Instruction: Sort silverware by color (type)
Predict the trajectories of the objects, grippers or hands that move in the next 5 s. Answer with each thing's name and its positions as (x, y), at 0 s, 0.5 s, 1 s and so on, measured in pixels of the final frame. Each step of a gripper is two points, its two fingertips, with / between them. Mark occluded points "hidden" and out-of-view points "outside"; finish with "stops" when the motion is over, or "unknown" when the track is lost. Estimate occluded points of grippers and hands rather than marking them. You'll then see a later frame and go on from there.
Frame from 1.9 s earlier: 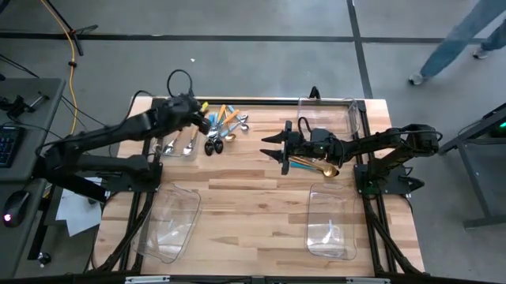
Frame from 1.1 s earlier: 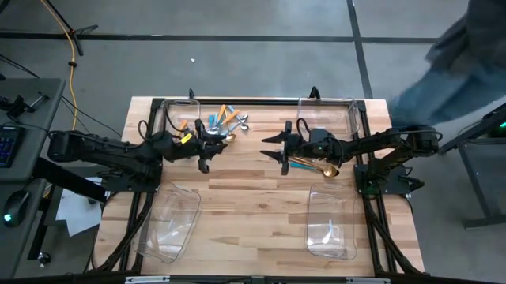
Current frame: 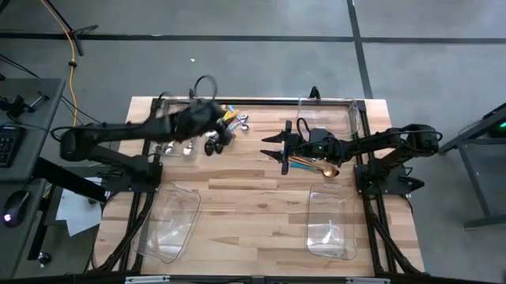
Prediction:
silver spoon with wooden handle: (225, 123) (225, 123) (225, 123) (225, 123) (224, 123) (224, 124) (226, 131) (228, 139) (227, 143) (213, 133) (200, 122)
robot's left gripper: (230, 112)/(234, 117) (233, 108)/(237, 112) (226, 113)/(230, 117) (227, 116)/(231, 119) (226, 116)/(229, 118) (227, 116)/(228, 117) (233, 104)/(235, 105) (244, 125)/(245, 127) (234, 139)/(234, 141) (234, 138)/(234, 140) (222, 117)/(224, 118)

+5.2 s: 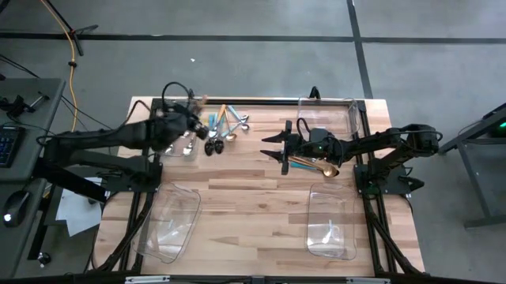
silver spoon with wooden handle: (195, 118) (181, 130) (177, 132) (179, 135) stops
robot's left gripper: (198, 105)/(199, 106) (174, 110)/(175, 111) (178, 119)/(179, 120) (179, 125)/(180, 126) (180, 127)/(182, 128) (178, 126)/(183, 128) (183, 108)/(188, 110) (226, 117)/(228, 123) (228, 135)/(229, 142) (228, 135)/(229, 142) (229, 125)/(232, 131)

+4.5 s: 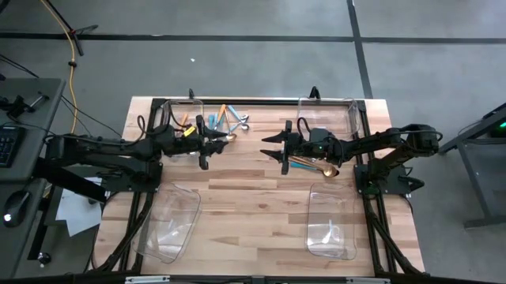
robot's left gripper: (228, 135)/(229, 142) (229, 125)/(232, 131) (231, 100)/(236, 105) (221, 109)/(226, 112) (218, 108)/(223, 111) (217, 108)/(222, 111) (224, 104)/(228, 108) (230, 108)/(233, 112) (223, 111)/(226, 115) (219, 109)/(223, 112) (220, 106)/(224, 109)

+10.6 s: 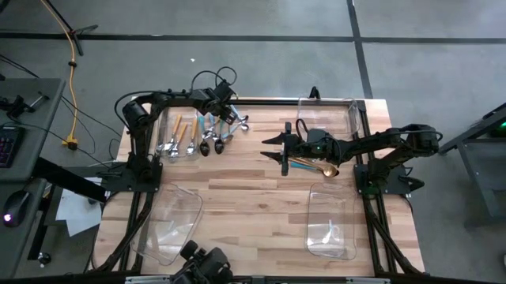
silver spoon with wooden handle: (216, 121) (218, 118) (221, 114) (223, 110) (219, 127) (216, 143) (216, 143) (215, 140) (193, 124) (180, 122) (177, 130)
robot's left gripper: (219, 110)/(225, 114) (221, 112)/(224, 114) (221, 111)/(223, 112) (235, 92)/(237, 94) (236, 124)/(237, 126) (218, 134)/(219, 138) (218, 134)/(219, 138) (218, 132)/(219, 135) (202, 102)/(204, 104) (179, 102)/(182, 103) (178, 113)/(181, 114)

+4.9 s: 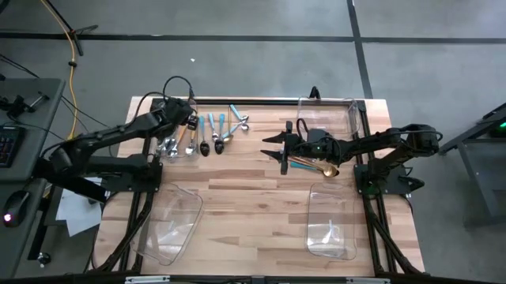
robot's left gripper: (178, 111)/(180, 111) (179, 119)/(182, 120) (180, 122)/(184, 124) (185, 115)/(189, 116) (222, 110)/(224, 114) (223, 132)/(224, 138) stops
robot's right gripper: (261, 150)/(262, 141) (261, 150)/(262, 141) (261, 150)/(262, 141) (261, 150)/(262, 141) (261, 150)/(262, 141) (261, 149)/(262, 140) (261, 147)/(263, 138) (264, 140)/(268, 133) (280, 157)/(281, 149) (285, 153)/(286, 145) (285, 156)/(286, 149)

